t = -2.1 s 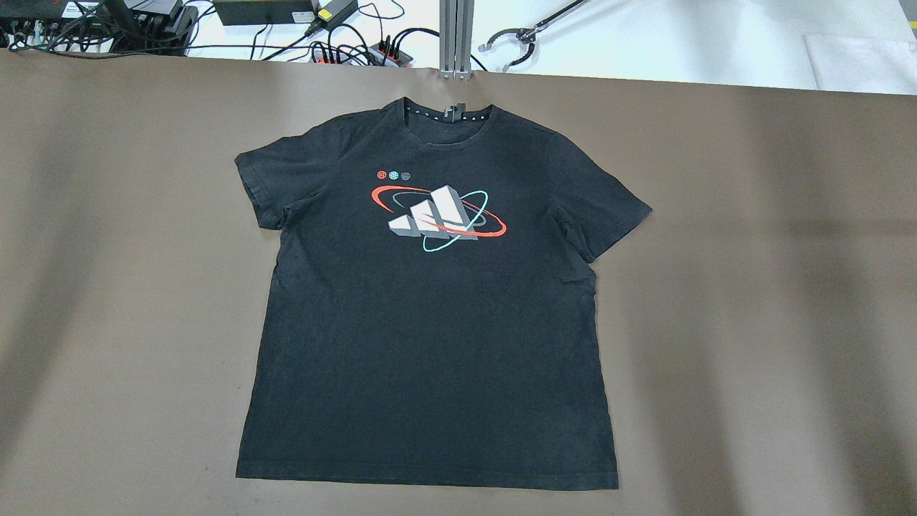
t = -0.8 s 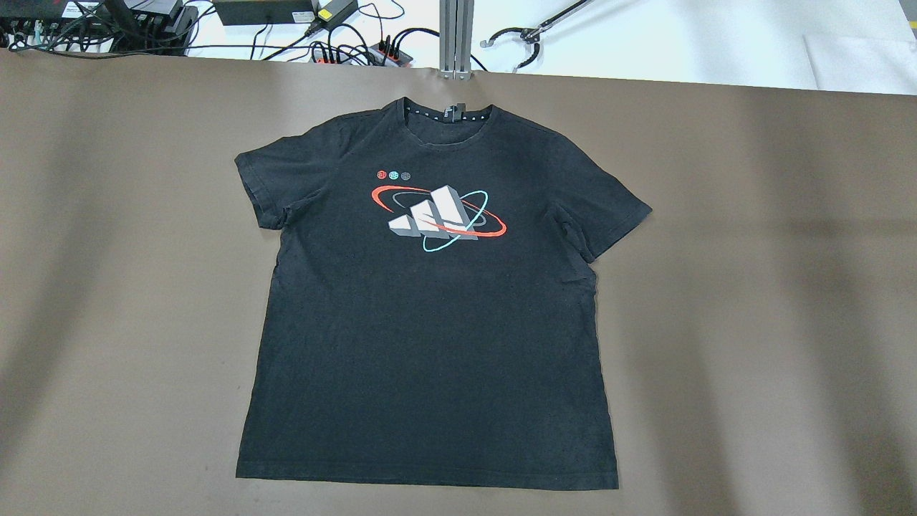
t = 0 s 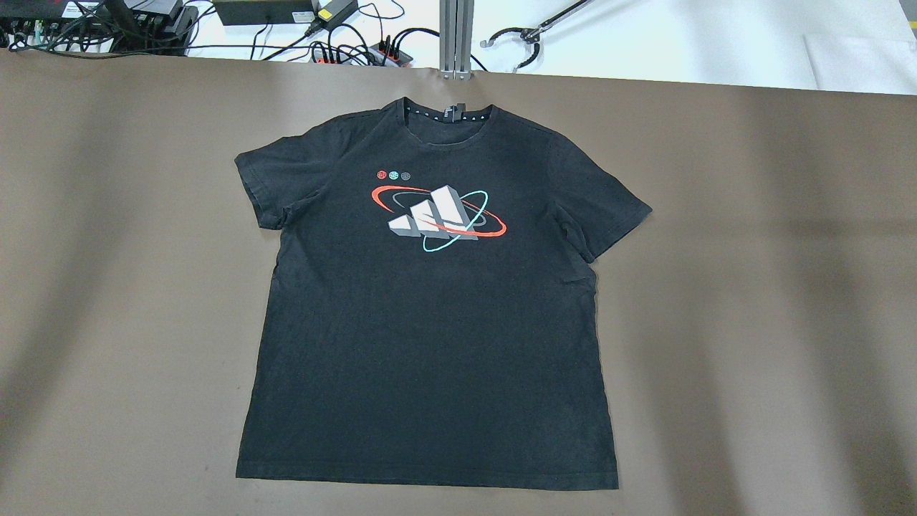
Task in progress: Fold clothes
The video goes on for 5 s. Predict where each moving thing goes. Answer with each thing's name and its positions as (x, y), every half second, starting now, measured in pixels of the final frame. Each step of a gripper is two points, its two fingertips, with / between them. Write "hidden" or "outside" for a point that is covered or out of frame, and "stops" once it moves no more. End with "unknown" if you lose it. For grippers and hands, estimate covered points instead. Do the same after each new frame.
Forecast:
robot's left gripper: outside outside/(12, 94) (81, 88)/(129, 113) (174, 132)/(216, 147) (212, 149)/(250, 161) (226, 153)/(261, 163) (234, 159)/(261, 167) (239, 164)/(255, 169) (248, 154)/(249, 154) (286, 132)/(287, 132) (376, 158)/(377, 158)
robot's right gripper: outside outside (822, 200)/(881, 186) (708, 211)/(760, 205) (682, 220)/(732, 214) stops

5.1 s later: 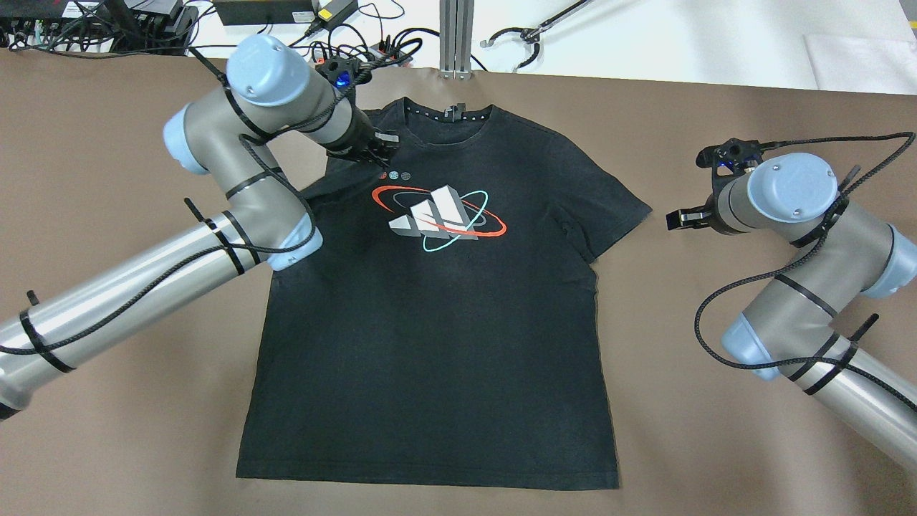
robot's left gripper: (390, 164)/(390, 164) (412, 188)/(418, 188) (406, 184)/(440, 183) (402, 186)/(447, 184) (403, 186)/(448, 183) (403, 183)/(448, 181) (382, 161)/(427, 160) (354, 153)/(398, 155) (349, 149)/(393, 151) (354, 143)/(399, 143) (335, 193)/(381, 184)
robot's right gripper: (679, 223)/(728, 217) (672, 223)/(721, 216) (627, 206)/(672, 204) (620, 200)/(661, 203) (626, 200)/(655, 205) (640, 202)/(640, 202) (600, 162)/(601, 162) (512, 142)/(513, 143) (478, 164)/(478, 164) (469, 169)/(502, 179) (495, 242)/(540, 260)

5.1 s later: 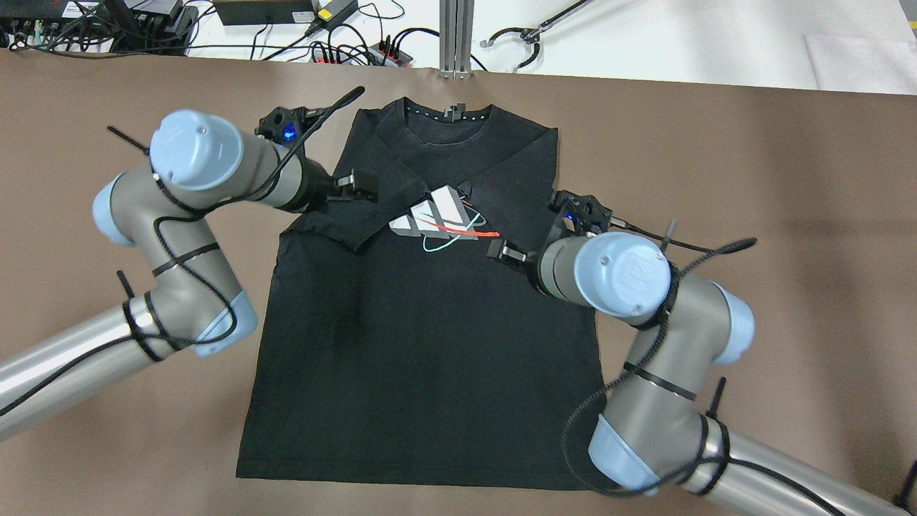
robot's left gripper: (330, 209)/(375, 199) (285, 334)/(330, 318) (252, 442)/(299, 426) (225, 459)/(273, 446) (230, 465)/(274, 453) (246, 463)/(267, 458) (259, 460)/(261, 459) (261, 459)/(262, 459) (263, 458)/(264, 457) (267, 448)/(269, 448) (270, 375)/(271, 375)
robot's right gripper: (501, 257)/(547, 276) (544, 355)/(589, 384) (560, 427)/(602, 457) (574, 434)/(615, 462) (573, 434)/(614, 462) (574, 435)/(615, 463) (594, 441)/(636, 466) (598, 451)/(629, 468) (596, 468)/(606, 474) (595, 473)/(597, 474) (588, 433)/(590, 434)

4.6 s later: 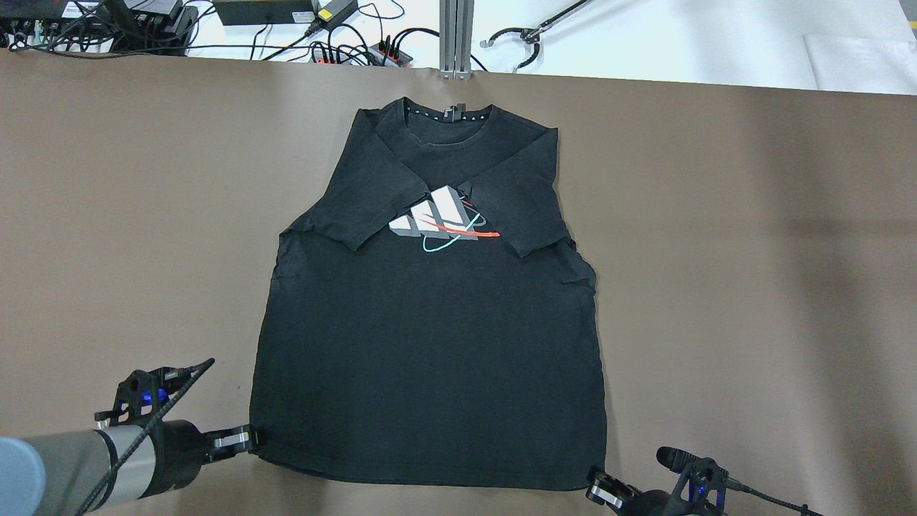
black printed T-shirt: (434, 308) (441, 295) (425, 340) (398, 447) (408, 423) (396, 388) (407, 374) (406, 369) stops
robot's left gripper: (266, 439)/(267, 438) (272, 356)/(274, 356) (248, 343)/(250, 343) outside (222, 401)/(224, 400) (224, 299)/(225, 299) (244, 262)/(246, 261) (264, 245)/(265, 245) (256, 231)/(282, 226) (207, 278)/(255, 275) (193, 359)/(242, 364)
robot's right gripper: (591, 471)/(593, 472) (594, 417)/(595, 417) (602, 441)/(604, 441) outside outside (625, 418)/(626, 419) (607, 359)/(609, 360) (596, 333)/(597, 334) (576, 301)/(605, 310) (563, 294)/(615, 308) (561, 295)/(613, 309)

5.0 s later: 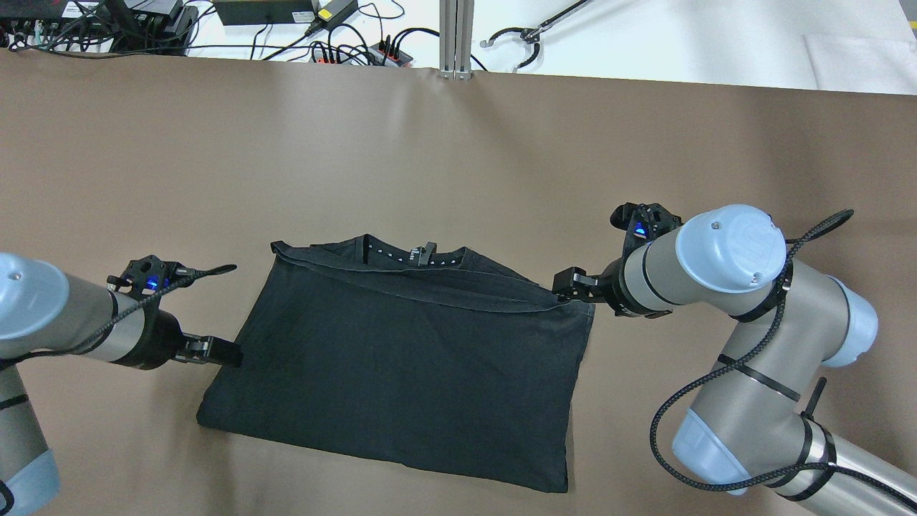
black printed T-shirt: (405, 365) (405, 365) (405, 365) (405, 365) (405, 365) (405, 365) (405, 365) (404, 358) (410, 316) (413, 288) (413, 275)
robot's left gripper: (193, 356)/(241, 360) (201, 377)/(244, 383) (211, 379)/(249, 385) (205, 387)/(243, 394) (197, 410)/(231, 418) (205, 418)/(230, 424) (214, 420)/(228, 423) (217, 381)/(219, 382) (250, 240)/(252, 241) (341, 132)/(343, 133) (365, 123)/(369, 124)

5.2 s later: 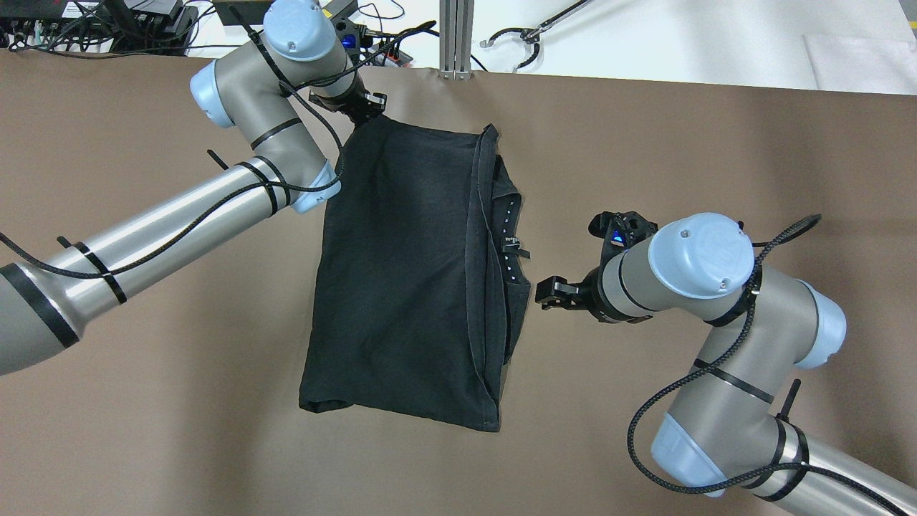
robot's left gripper: (358, 116)/(364, 116) (300, 97)/(339, 100) (288, 105)/(331, 108) (284, 109)/(327, 112) (288, 114)/(330, 118) (287, 116)/(329, 120) (288, 120)/(330, 123) (287, 122)/(330, 126) (285, 124)/(327, 127) (288, 136)/(330, 140) (289, 140)/(331, 144)
robot's right gripper: (545, 303)/(597, 315) (505, 266)/(554, 278) (484, 215)/(530, 226) (482, 200)/(526, 210) (478, 194)/(521, 205) (470, 206)/(512, 219) (511, 202)/(553, 212) (532, 200)/(575, 208) (465, 245)/(512, 258) (438, 327)/(485, 332) (463, 349)/(493, 347)

